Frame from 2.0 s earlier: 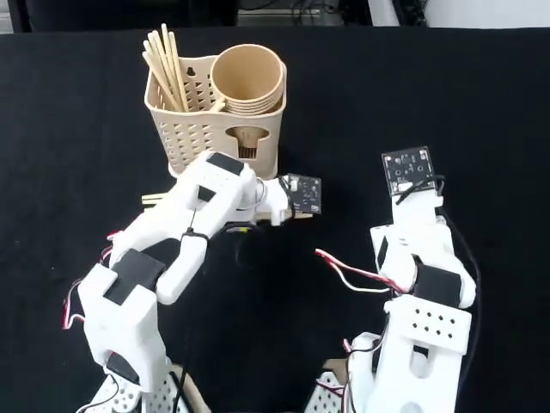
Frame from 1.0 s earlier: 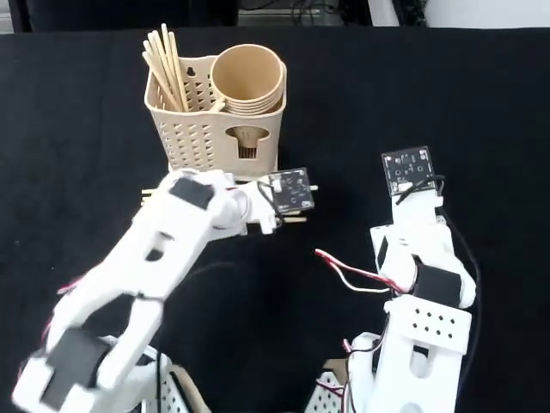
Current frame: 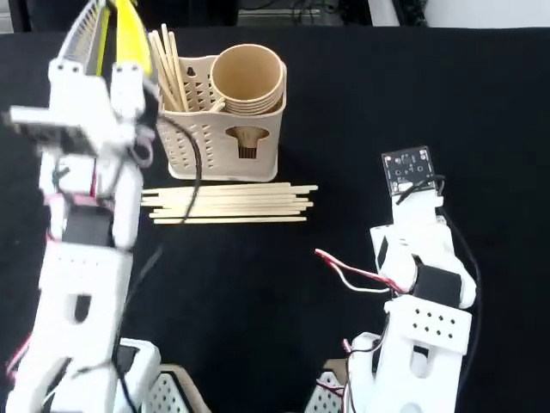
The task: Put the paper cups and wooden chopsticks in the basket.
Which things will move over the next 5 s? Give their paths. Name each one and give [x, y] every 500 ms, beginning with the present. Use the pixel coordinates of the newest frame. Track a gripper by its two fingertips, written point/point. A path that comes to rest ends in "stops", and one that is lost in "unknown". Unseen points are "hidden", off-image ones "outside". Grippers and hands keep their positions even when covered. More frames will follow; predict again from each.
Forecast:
wooden chopstick: [133, 30] [161, 54] [174, 81] [178, 89] stops
wooden chopstick: [230, 209] [230, 209] [230, 209] [230, 209] [230, 209] [230, 209] [228, 211] [226, 213] [207, 175] [191, 123] [143, 73]
wooden chopstick: [225, 214] [225, 214] [225, 214] [225, 214] [225, 214] [225, 214] [219, 215] [213, 217] [198, 180] [183, 134] [226, 310]
wooden chopstick: [229, 211] [229, 211] [229, 211] [229, 211] [229, 211] [229, 211] [226, 212] [223, 214] [204, 178] [188, 133] [234, 208]
left gripper: [105, 0]/[119, 0] [138, 13]/[150, 12] [157, 54]/[181, 59] [179, 129]/[198, 157] [210, 194]/[212, 231] [225, 200]/[230, 233] [224, 205]/[227, 226] [223, 210]/[224, 219] [205, 172]/[209, 178] [187, 125]/[196, 128] [139, 88]/[156, 89]

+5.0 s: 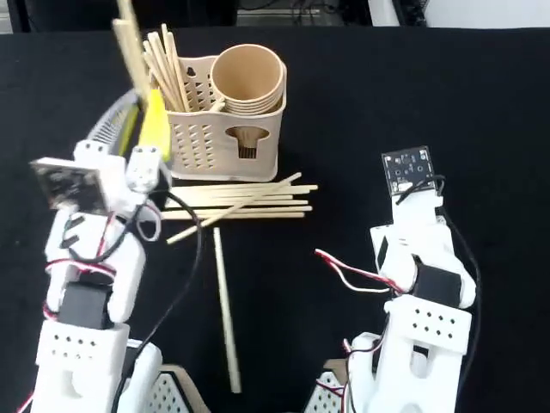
wooden chopstick: [143, 73] [120, 26] [158, 39] [177, 73] [177, 87] stops
wooden chopstick: [226, 310] [242, 309] [242, 309] [242, 309] [242, 309] [242, 309] [242, 309] [242, 309] [255, 304] [261, 306] [215, 227]
wooden chopstick: [234, 208] [240, 218] stops
left gripper: [139, 88]/[156, 89] [107, 15]/[126, 10] [144, 18]/[158, 14] [154, 53]/[190, 58] [91, 131]/[151, 134] [44, 202]/[108, 192] [36, 222]/[95, 205] stops
right gripper: [397, 228]/[411, 226] [397, 228]/[411, 226] [397, 228]/[411, 226] [396, 228]/[410, 226] [357, 231]/[379, 222] [258, 268]/[283, 249] [229, 267]/[258, 247] [226, 264]/[254, 247] [232, 266]/[245, 259] [225, 249]/[233, 245] [180, 187]/[190, 180]

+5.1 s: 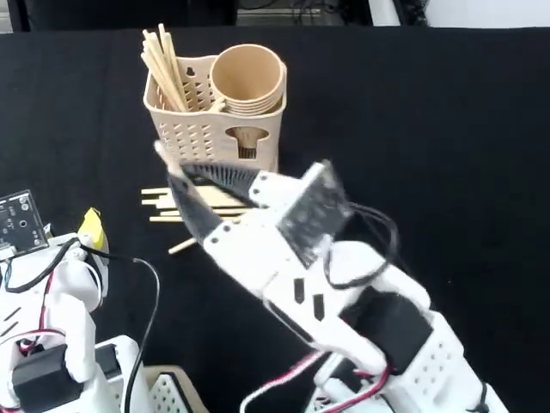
wooden chopstick: [203, 206] [188, 102] [182, 52] [196, 79] [209, 91] stops
wooden chopstick: [239, 219] [239, 219] [239, 219] [239, 219] [239, 219] [239, 219] [239, 219] [239, 219] [237, 216] [236, 213] [210, 170]
left gripper: [37, 226]/[93, 208] [42, 226]/[98, 209] [46, 226]/[101, 211] [47, 227]/[103, 212] [86, 223]/[134, 222] [184, 212]/[211, 244] [229, 205]/[243, 244] [253, 200]/[266, 227] [253, 202]/[262, 221] [253, 204]/[257, 214] [223, 160]/[228, 166]
right gripper: [169, 173]/[180, 165] [161, 70]/[172, 63] [160, 22]/[171, 14] [168, 42]/[191, 26] [218, 74]/[261, 49] [339, 151]/[382, 135] [421, 211]/[447, 210] [412, 222]/[433, 222] [410, 222]/[430, 222] [408, 221]/[427, 221] [407, 221]/[425, 221]

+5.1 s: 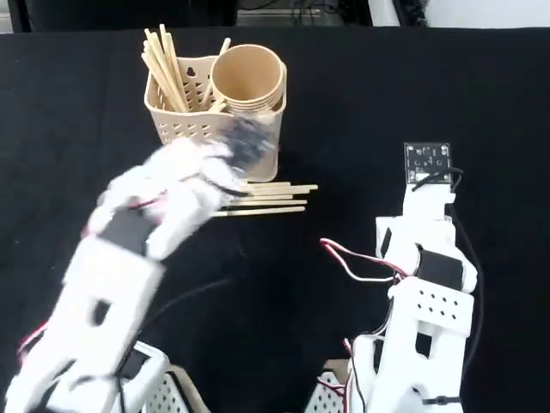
beige perforated basket: [217, 118] [217, 118] [217, 118] [217, 118] [223, 150] [238, 158] [243, 141] [245, 120] [248, 115] [249, 108] [248, 105]
stack of brown paper cups: [247, 91] [247, 91] [247, 91] [247, 91] [253, 152] [265, 173] [268, 148] [269, 114] [273, 101] [277, 87] [278, 83]
wooden chopstick: [178, 89] [178, 89] [178, 89] [178, 89] [178, 136] [190, 153] [196, 131] [199, 102] [204, 90] [205, 82] [205, 79]
wooden chopstick: [176, 89] [176, 89] [176, 89] [176, 89] [176, 136] [189, 153] [194, 131] [198, 102] [201, 91] [202, 84] [201, 82]
wooden chopstick: [209, 91] [209, 91] [209, 91] [209, 91] [212, 134] [223, 149] [228, 131] [230, 107] [236, 94] [239, 83] [240, 80]
wooden chopstick: [204, 159] [119, 24] [156, 29] [178, 61] [165, 105] [185, 143] [195, 128] [201, 99] [205, 89] [205, 79] [205, 77]
left gripper: [216, 149]/[221, 155] [101, 2]/[119, 0] [136, 0]/[147, 0] [162, 40]/[195, 41] [182, 141]/[210, 161] [187, 173]/[205, 197] [190, 143]/[208, 163] [194, 102]/[215, 117] [204, 59]/[236, 61] [196, 37]/[235, 38] [172, 18]/[220, 19]
right gripper: [407, 221]/[425, 221] [397, 219]/[415, 218] [396, 219]/[414, 218] [395, 219]/[413, 218] [394, 219]/[412, 218] [394, 219]/[412, 218] [394, 219]/[412, 218] [394, 219]/[412, 218] [389, 221]/[407, 219] stops

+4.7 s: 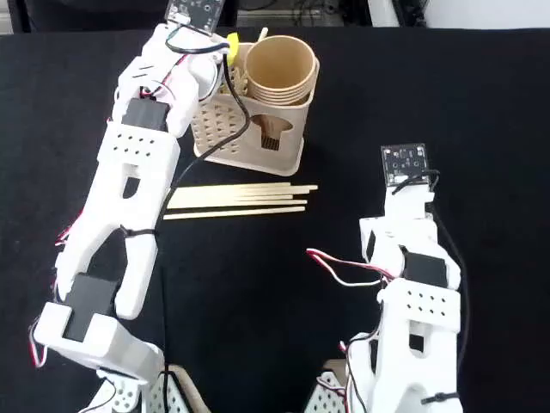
wooden chopstick: [223, 198] [223, 198] [223, 198] [223, 198] [223, 198] [223, 198] [215, 208] [179, 196] [99, 97] [123, 20] [167, 17]
left gripper: [191, 32]/[234, 34] [160, 9]/[211, 9] [152, 115]/[190, 132] [161, 200]/[184, 235] [179, 190]/[198, 228] [189, 190]/[203, 222] [176, 212]/[180, 219] [142, 215]/[147, 220] [99, 126]/[108, 125] [120, 18]/[129, 16] [156, 2]/[167, 2]

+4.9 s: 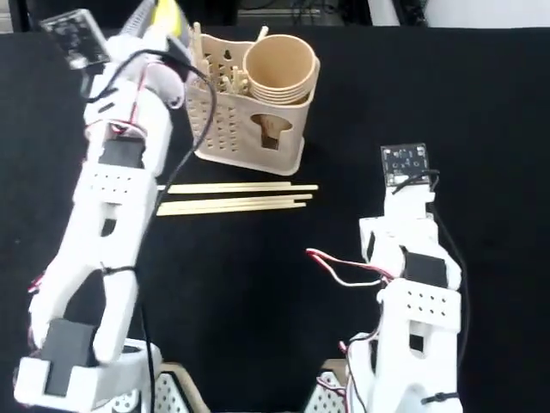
wooden chopstick: [166, 15] [173, 24] [180, 33] [191, 56] [204, 69] stops
wooden chopstick: [229, 209] [229, 209] [229, 209] [229, 209] [229, 209] [229, 209] [229, 209] [229, 209] [229, 209] [228, 207] [220, 191]
left gripper: [155, 0]/[166, 0] [162, 12]/[173, 11] [169, 25]/[180, 22] [138, 26]/[158, 19] [135, 84]/[156, 88] [188, 181]/[202, 204] [225, 190]/[234, 217] [240, 189]/[248, 214] [250, 193]/[255, 212] [251, 200]/[253, 209] [235, 184]/[238, 192]
right gripper: [388, 221]/[407, 219] [388, 221]/[407, 219] [388, 221]/[407, 219] [389, 221]/[407, 219] [391, 220]/[409, 219] [402, 223]/[420, 222] [413, 227]/[431, 228] stops

